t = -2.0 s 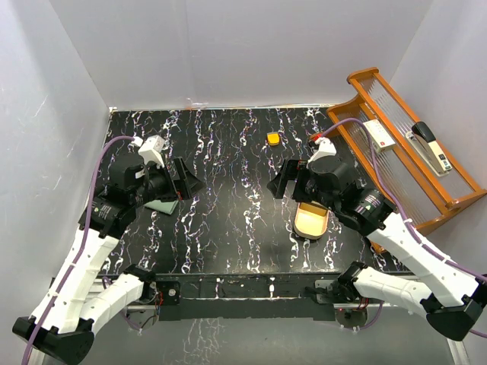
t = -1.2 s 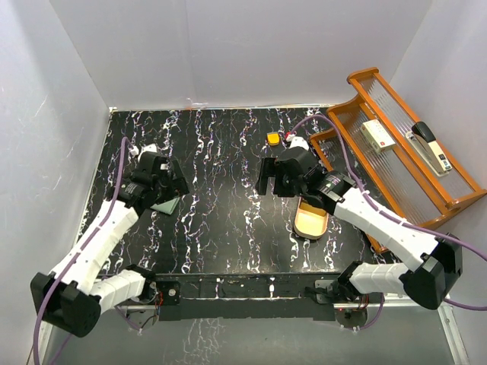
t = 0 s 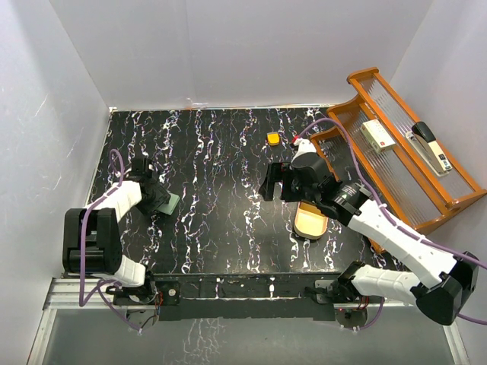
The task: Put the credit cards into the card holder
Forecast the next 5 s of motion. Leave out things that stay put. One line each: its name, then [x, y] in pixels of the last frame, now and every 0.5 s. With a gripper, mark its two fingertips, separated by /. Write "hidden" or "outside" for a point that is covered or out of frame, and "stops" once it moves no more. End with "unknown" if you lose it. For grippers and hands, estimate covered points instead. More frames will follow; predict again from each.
green card holder wallet: [162, 201] [172, 200] [205, 211] [238, 222] [238, 222] [238, 222] [239, 222] [241, 221] [241, 221] [244, 221] [238, 221]
robot's left gripper: [154, 213]/[165, 203] [165, 209]/[173, 203] [209, 217]/[214, 215] [225, 226]/[233, 222] [200, 199]/[214, 195] [177, 202]/[194, 198] [176, 205]/[193, 202] [180, 212]/[196, 208] [184, 217]/[200, 212] [192, 221]/[206, 217] [206, 227]/[218, 221]
robot's right gripper: [260, 189]/[287, 188] [262, 192]/[289, 191] [262, 197]/[288, 197] [261, 211]/[273, 211] [246, 220]/[256, 221] [234, 219]/[243, 219] [237, 221]/[244, 220] [239, 219]/[247, 217] [242, 220]/[248, 219] [247, 220]/[249, 220] [242, 220]/[244, 219]

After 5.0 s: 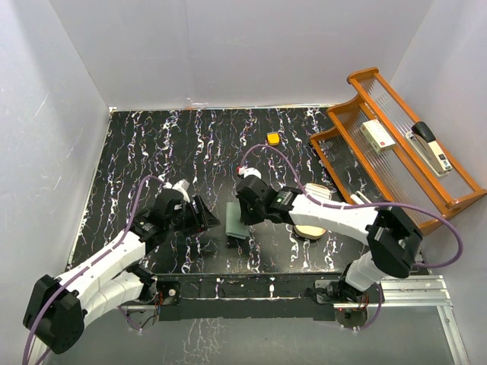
green card holder wallet: [237, 221] [235, 224] [233, 224] [230, 226] [229, 230] [230, 236] [227, 236] [223, 236] [227, 236] [235, 236] [234, 236]
robot's left gripper: [206, 227]/[219, 221] [218, 225]/[228, 219] [219, 225]/[229, 218] [223, 225]/[224, 224] [220, 227]/[222, 225] [208, 234]/[222, 226] [209, 228]/[224, 220] [208, 232]/[222, 224] [207, 234]/[221, 226] [208, 235]/[220, 228] [218, 231]/[220, 229]
robot's right gripper: [242, 220]/[244, 219] [241, 224]/[242, 224] [237, 222]/[238, 222] [238, 224]/[239, 224] [239, 223]/[241, 223] [241, 225]/[242, 225] [232, 219]/[233, 219] [233, 221]/[234, 221] [244, 222]/[246, 222] [258, 230]/[259, 230] [258, 231]/[260, 230]

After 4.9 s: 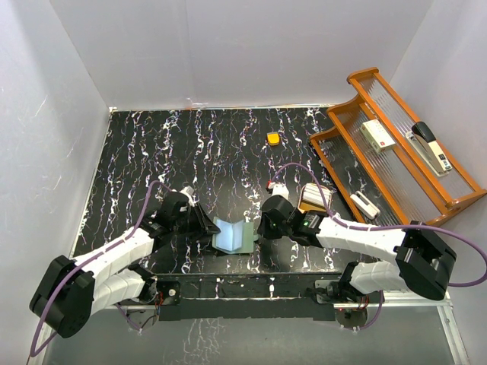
robot's right gripper: [258, 231]/[260, 230] [249, 223]/[258, 222] [235, 227]/[244, 227] [226, 234]/[238, 234] [223, 239]/[237, 239] [225, 242]/[238, 241] [227, 242]/[238, 241] [233, 240]/[244, 240] [237, 230]/[251, 229] [225, 235]/[242, 235] [222, 238]/[239, 238]

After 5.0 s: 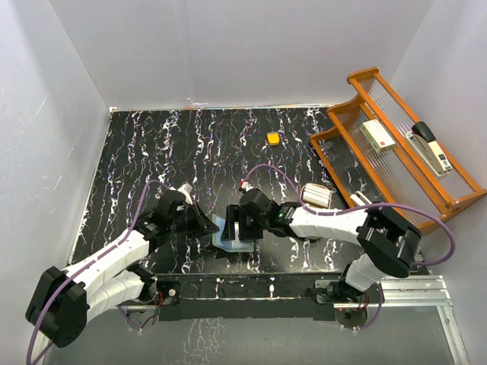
robot's right gripper: [222, 238]/[239, 238] [218, 238]/[235, 238] [220, 239]/[236, 239] [220, 241]/[237, 241] [227, 238]/[244, 238] [228, 231]/[242, 230] [228, 239]/[234, 238] [226, 240]/[232, 239] [226, 240]/[232, 239] [234, 239]/[240, 238] [257, 236]/[263, 235]

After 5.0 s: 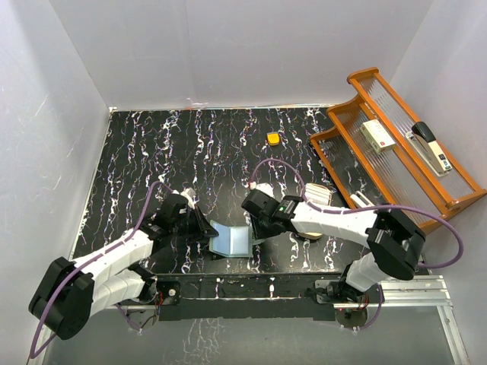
gold credit card with black stripe: hidden hidden hidden hidden hidden hidden hidden hidden [292, 194] [260, 203] [238, 227]
robot's right gripper: [257, 235]/[264, 234] [267, 208]/[280, 201] [302, 199]/[317, 187] [312, 209]/[323, 195] [316, 204]/[323, 194] [317, 202]/[323, 195] [320, 200]/[322, 197] [314, 203]/[315, 202] [296, 198]/[297, 197] [263, 203]/[265, 203] [241, 228]/[242, 228]

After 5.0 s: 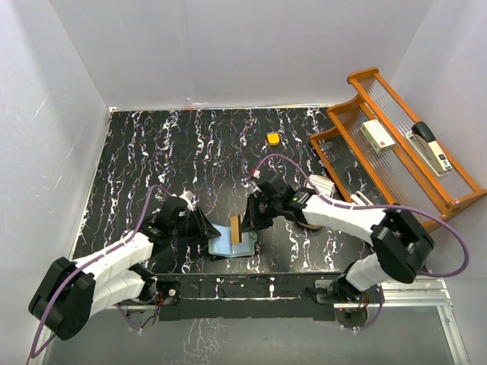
gold credit card with black stripe: [237, 229] [241, 236] [239, 236] [237, 236] [235, 237] [235, 239] [238, 240] stops
robot's left gripper: [215, 237]/[220, 234] [212, 238]/[214, 237] [212, 240]/[212, 239] [211, 240]/[212, 240] [211, 240]/[212, 240] [207, 243]/[211, 241] [208, 242]/[209, 241] [210, 243]/[211, 243] stops
robot's right gripper: [240, 229]/[241, 229] [247, 237]/[248, 237] [245, 236]/[246, 236] [241, 235]/[242, 235] [239, 238]/[240, 238] [241, 239]/[242, 239] [244, 241]/[246, 241] [246, 235]/[247, 235] [244, 239]/[245, 239] stops

